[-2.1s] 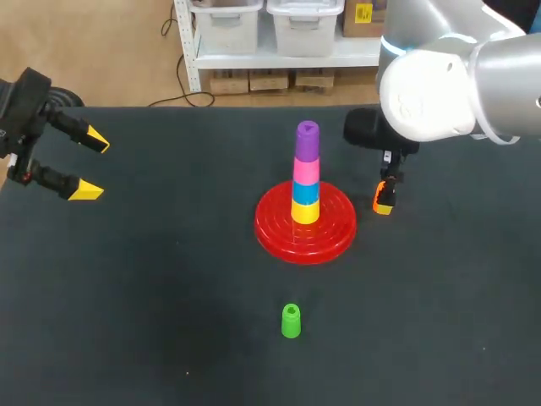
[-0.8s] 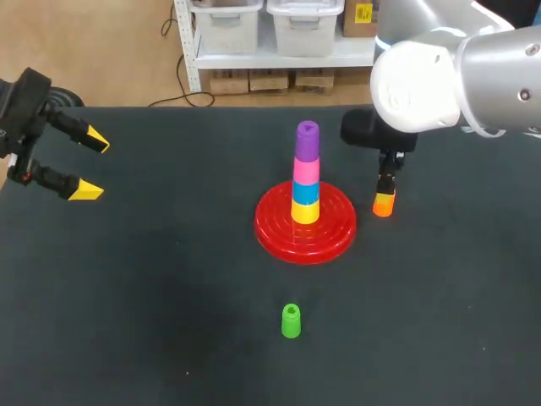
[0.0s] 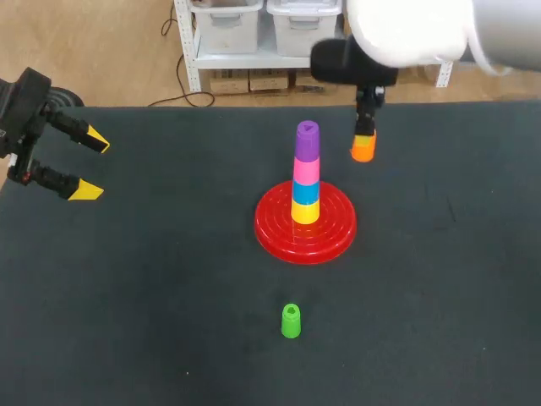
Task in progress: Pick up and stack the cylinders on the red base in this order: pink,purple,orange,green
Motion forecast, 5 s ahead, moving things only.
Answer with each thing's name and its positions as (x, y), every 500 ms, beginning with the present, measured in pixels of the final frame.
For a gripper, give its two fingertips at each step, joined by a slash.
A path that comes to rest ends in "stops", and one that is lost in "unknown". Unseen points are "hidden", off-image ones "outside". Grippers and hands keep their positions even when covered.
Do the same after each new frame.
orange cylinder: (364, 144) (330, 93) (314, 97) (310, 107) (309, 112) (309, 117) (308, 117) hidden hidden hidden hidden
robot's right gripper: (363, 144)/(364, 132) (328, 93)/(328, 79) (310, 97)/(309, 83) (308, 109)/(308, 96) (307, 115)/(307, 102) (308, 118)/(307, 105) (301, 112)/(300, 93) (275, 114)/(266, 68) (252, 203)/(242, 155) (263, 262)/(254, 211) (282, 302)/(276, 246)

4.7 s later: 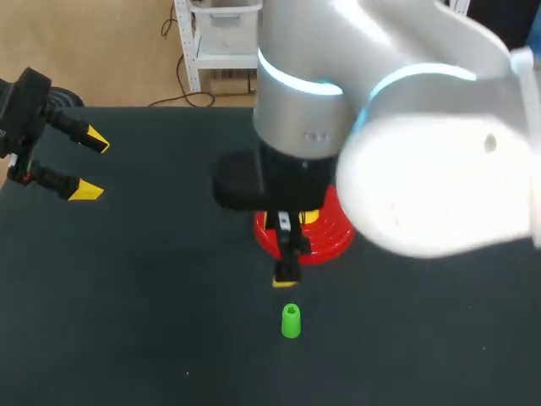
green cylinder: (291, 321) (291, 321) (291, 321) (291, 321) (291, 321) (291, 321) (291, 320) (290, 319) (290, 317) (284, 250) (291, 155)
robot's right gripper: (279, 277)/(270, 225) (289, 316)/(283, 261) (296, 334)/(289, 284) (293, 345)/(285, 294) (295, 339)/(287, 289) (298, 342)/(290, 290) (293, 339)/(287, 287) (293, 324)/(289, 299) (291, 318)/(289, 304) (283, 259)/(280, 243) (293, 161)/(290, 144)

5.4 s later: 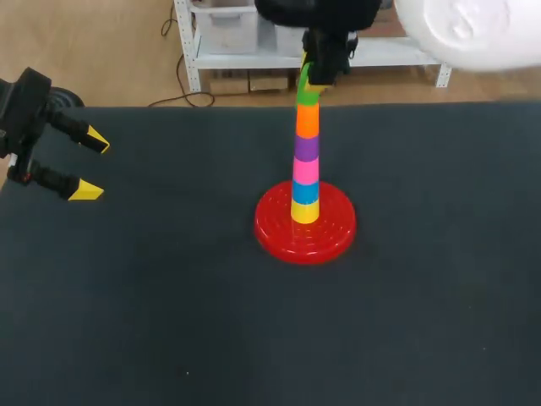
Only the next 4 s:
robot's right gripper: (312, 89)/(309, 73) (310, 74)/(308, 60) (314, 82)/(312, 70) (312, 87)/(310, 75) (310, 84)/(308, 72) (308, 87)/(306, 75) (311, 93)/(309, 82) (314, 95)/(312, 83) (307, 103)/(300, 66)

